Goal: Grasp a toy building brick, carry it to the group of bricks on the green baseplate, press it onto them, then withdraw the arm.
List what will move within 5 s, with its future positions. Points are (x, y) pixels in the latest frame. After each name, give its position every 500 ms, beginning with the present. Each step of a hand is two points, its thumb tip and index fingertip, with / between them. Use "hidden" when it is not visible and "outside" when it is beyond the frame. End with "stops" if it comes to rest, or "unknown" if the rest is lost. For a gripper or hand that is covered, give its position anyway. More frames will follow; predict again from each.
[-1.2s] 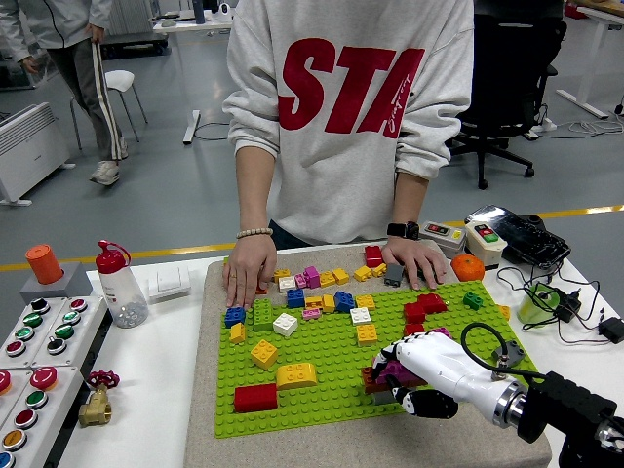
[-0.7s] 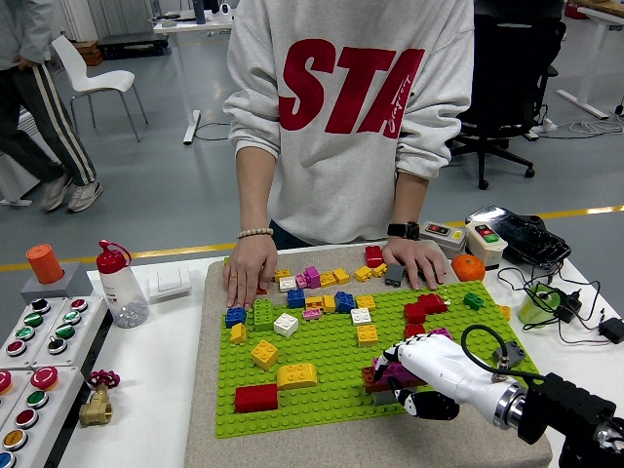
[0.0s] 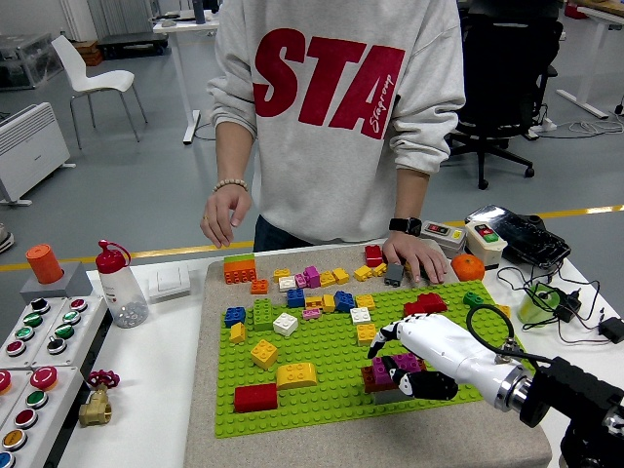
white and black robot hand: (385, 360)/(370, 356) (428, 284)/(412, 273) (456, 285)/(437, 262) (470, 317)/(446, 288) (471, 340)/(445, 312) (467, 340)/(444, 311) (464, 316)/(448, 287) (466, 284)/(449, 254) (532, 224)/(509, 215) (597, 226)/(568, 218) (622, 226)/(593, 216)
human hand with bead bracelet on the left: (235, 224)/(230, 244) outside (38, 159)/(45, 176) outside outside outside outside outside outside outside outside
human hand with wristwatch on the right: (396, 266)/(416, 282) (349, 228)/(375, 238) (204, 239)/(217, 244) (78, 219)/(89, 227) (98, 178)/(111, 189) (71, 178)/(86, 190) (30, 208)/(41, 222) outside outside outside outside

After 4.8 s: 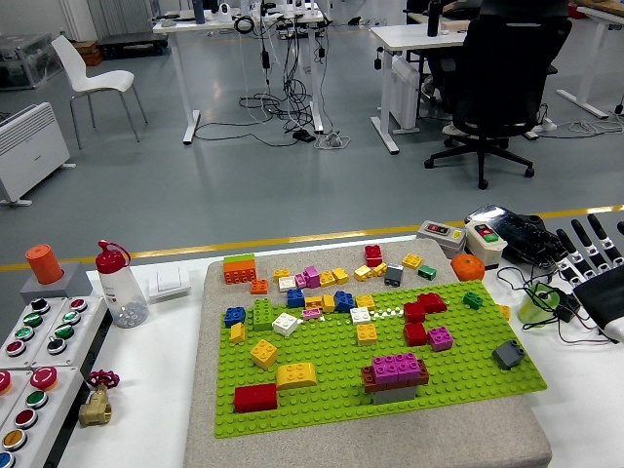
white and black robot hand: (621, 226)/(591, 216) (622, 225)/(597, 215) (622, 223)/(605, 214) (622, 225)/(620, 214) (622, 227)/(622, 215) (622, 231)/(622, 219) (622, 253)/(622, 240) (622, 275)/(622, 263) (622, 289)/(622, 276) stops

